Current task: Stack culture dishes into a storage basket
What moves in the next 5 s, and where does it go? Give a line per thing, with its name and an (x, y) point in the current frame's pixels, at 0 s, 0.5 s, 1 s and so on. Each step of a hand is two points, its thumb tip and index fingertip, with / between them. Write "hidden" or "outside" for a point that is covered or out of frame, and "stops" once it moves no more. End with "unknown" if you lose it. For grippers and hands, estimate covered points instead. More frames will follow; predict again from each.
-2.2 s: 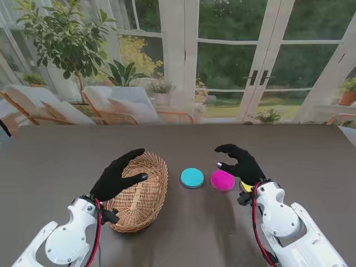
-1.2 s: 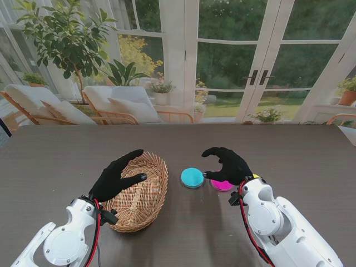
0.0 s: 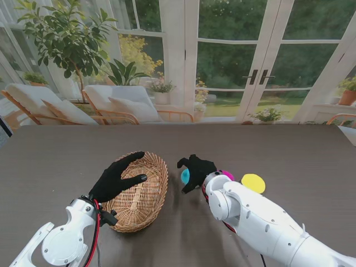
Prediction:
cyan culture dish: (192, 178) (192, 178) (192, 178) (191, 178) (191, 178) (190, 176) (195, 177) (198, 189) (196, 204) (193, 210) (192, 210)
right hand: (183, 191)/(178, 166) (188, 193)/(183, 167) (190, 192)/(185, 167) (189, 192)/(185, 167) (188, 192)/(185, 168) (188, 188)/(183, 166) (195, 190)/(188, 167) (199, 202)/(189, 178) (198, 219)/(186, 193) (195, 225)/(184, 198) (194, 225)/(183, 196)

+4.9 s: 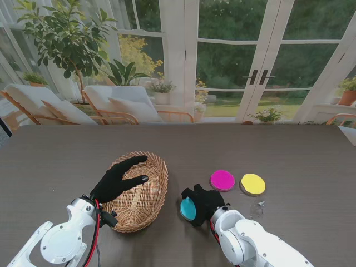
right hand: (194, 225)/(183, 197) (193, 224)/(183, 195) (196, 212)/(190, 184) (205, 191)/(203, 167) (211, 184)/(211, 162) (217, 188)/(216, 163) (218, 193)/(217, 166) (219, 194)/(217, 168) (220, 195)/(217, 169) (219, 192)/(216, 169) (218, 192)/(216, 169)

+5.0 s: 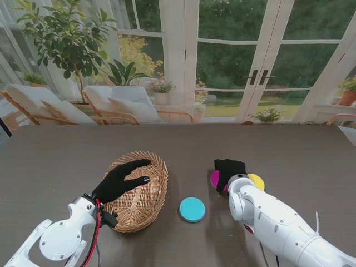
magenta culture dish: (222, 181) (221, 183) (215, 185) (204, 198) (196, 206) (195, 207) stops
left hand: (149, 179)/(150, 161) (149, 180)/(150, 162) (147, 180)/(148, 162) (146, 180)/(147, 163) (145, 180)/(145, 163) (145, 181)/(145, 163) stops
right hand: (218, 192)/(216, 169) (217, 194)/(215, 171) (213, 197)/(209, 172) (202, 212)/(196, 185) (195, 220)/(187, 193) (194, 222)/(186, 194) (192, 221)/(184, 192) (192, 221)/(184, 193) (191, 221)/(183, 193) (191, 221)/(183, 193) (187, 217)/(184, 190)

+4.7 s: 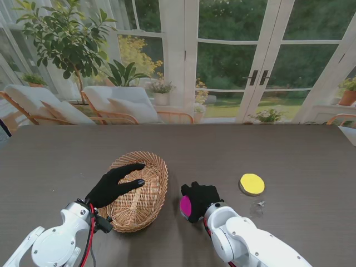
right hand: (191, 221)/(183, 194) (184, 213)/(184, 187) (193, 201)/(196, 176) (203, 188)/(209, 165) (212, 176)/(222, 155) (229, 181)/(236, 161) (236, 188)/(242, 167) (239, 191)/(243, 169) (241, 193)/(245, 169) (241, 194)/(246, 170) (243, 195)/(248, 171)

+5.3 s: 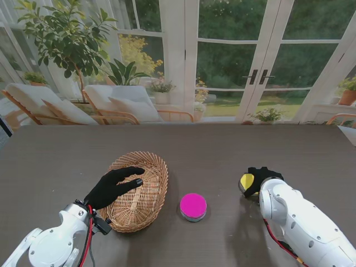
yellow culture dish: (251, 185) (251, 185) (253, 184) (254, 184) (253, 184) (252, 183) (250, 182) (249, 182) (243, 183) (229, 182) (210, 189)
right hand: (245, 196)/(249, 172) (245, 196)/(249, 172) (247, 195)/(248, 172) (248, 194)/(247, 172) (249, 196)/(246, 172) (248, 196)/(245, 171) (246, 195)/(243, 170) (245, 194)/(242, 170) (240, 196)/(235, 171) (227, 198)/(220, 170) (209, 206)/(199, 176)

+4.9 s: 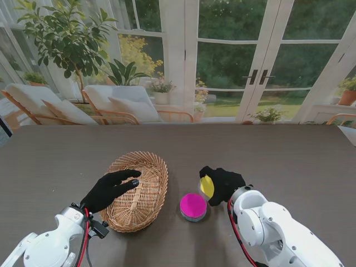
yellow culture dish: (212, 187) (200, 195) (196, 199) (195, 203) stops
right hand: (211, 205)/(201, 175) (198, 211)/(188, 183) (195, 215)/(184, 187) (195, 219)/(184, 191) (193, 220)/(181, 191) (192, 220)/(180, 192) (193, 220)/(181, 192) (193, 220)/(180, 192) (194, 220)/(181, 192) (193, 220)/(181, 191) (191, 220)/(182, 187)

